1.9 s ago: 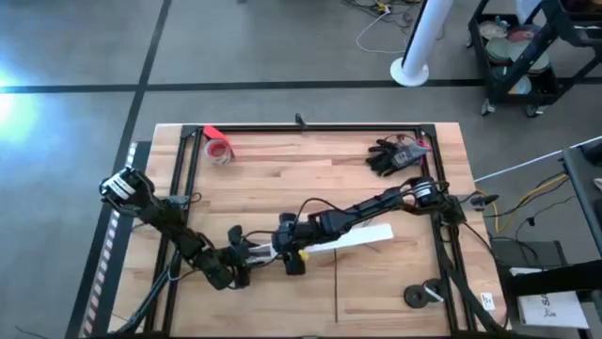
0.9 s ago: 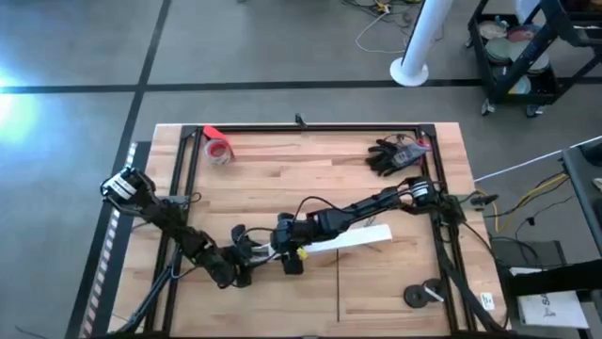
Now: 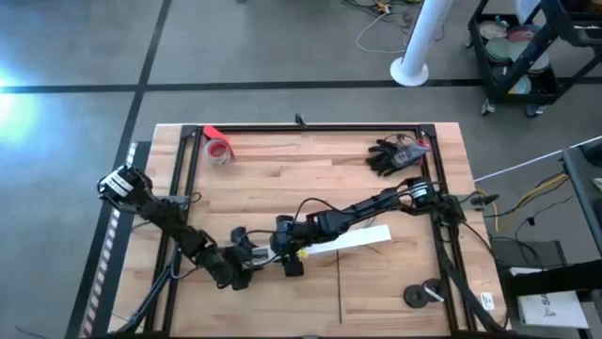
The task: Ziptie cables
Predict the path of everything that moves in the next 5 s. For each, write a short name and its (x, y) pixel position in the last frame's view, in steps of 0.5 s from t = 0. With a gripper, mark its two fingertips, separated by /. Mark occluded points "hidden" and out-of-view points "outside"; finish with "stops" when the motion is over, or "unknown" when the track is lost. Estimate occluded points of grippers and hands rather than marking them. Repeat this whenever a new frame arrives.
long white cable channel: (320, 244) (319, 244) (317, 245) (316, 245) (317, 242) (318, 241) (317, 241) (308, 244) stops
left gripper: (271, 250)/(272, 259) (268, 251)/(269, 259) (267, 251)/(268, 259) (269, 249)/(270, 257) (268, 249)/(269, 255) (267, 249)/(267, 254) (266, 249)/(266, 254) (261, 246)/(265, 262) (257, 246)/(261, 265) (253, 248)/(257, 267) (250, 250)/(253, 268)
right gripper: (272, 250)/(273, 255) (271, 250)/(272, 255) (268, 251)/(269, 257) (264, 250)/(265, 255) (271, 248)/(273, 254) (280, 245)/(282, 253) (282, 244)/(285, 253) (275, 245)/(278, 256) stops

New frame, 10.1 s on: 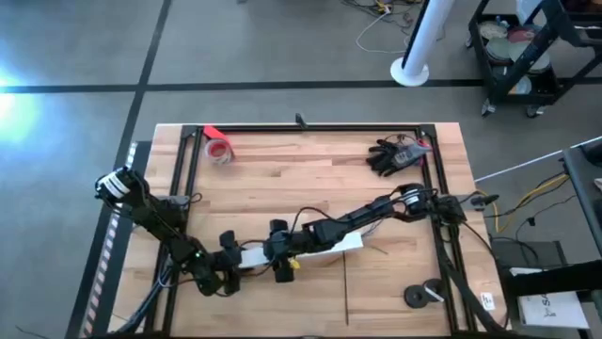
long white cable channel: (297, 250) (298, 249) (299, 248) (300, 248) (299, 248) (299, 248) (300, 248) (300, 248) (300, 248) (300, 248) (303, 238)
black zip tie: (346, 286) (347, 285) (348, 283) (349, 283) (348, 283) (347, 283) (348, 283) (349, 282) (348, 282) (348, 282) (352, 268)

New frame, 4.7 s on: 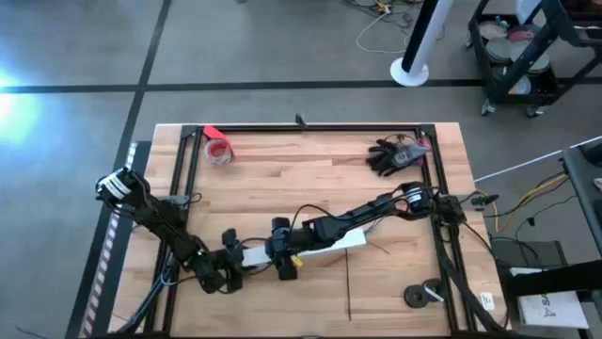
long white cable channel: (300, 248) (304, 231) (307, 219) stops
black zip tie: (348, 282) (354, 258) (358, 242) stops
left gripper: (252, 246)/(258, 266) (257, 236)/(262, 255) (262, 223)/(271, 240) (267, 199)/(280, 218) (268, 155)/(287, 169) (262, 132)/(286, 142) (263, 142)/(286, 153) (259, 149)/(279, 162) (246, 148)/(265, 161) (233, 147)/(251, 160) (243, 167)/(257, 182)
right gripper: (267, 246)/(270, 261) (276, 237)/(281, 260) (300, 229)/(305, 255) (343, 218)/(342, 238) (362, 221)/(362, 241) (371, 226)/(372, 247) (379, 229)/(383, 249) (384, 216)/(388, 234) (386, 193)/(386, 210) (388, 169)/(384, 186) (381, 178)/(379, 195)

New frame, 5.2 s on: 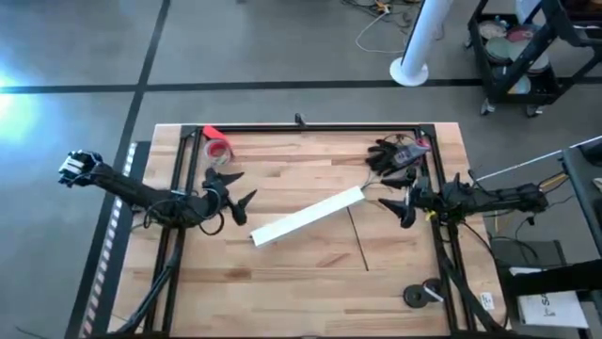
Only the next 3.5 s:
left gripper: (245, 172)/(257, 189) (245, 167)/(252, 186) (243, 184)/(241, 205) (242, 197)/(234, 217) (240, 194)/(234, 214) (240, 187)/(239, 208) (243, 190)/(243, 210) (245, 191)/(245, 212)

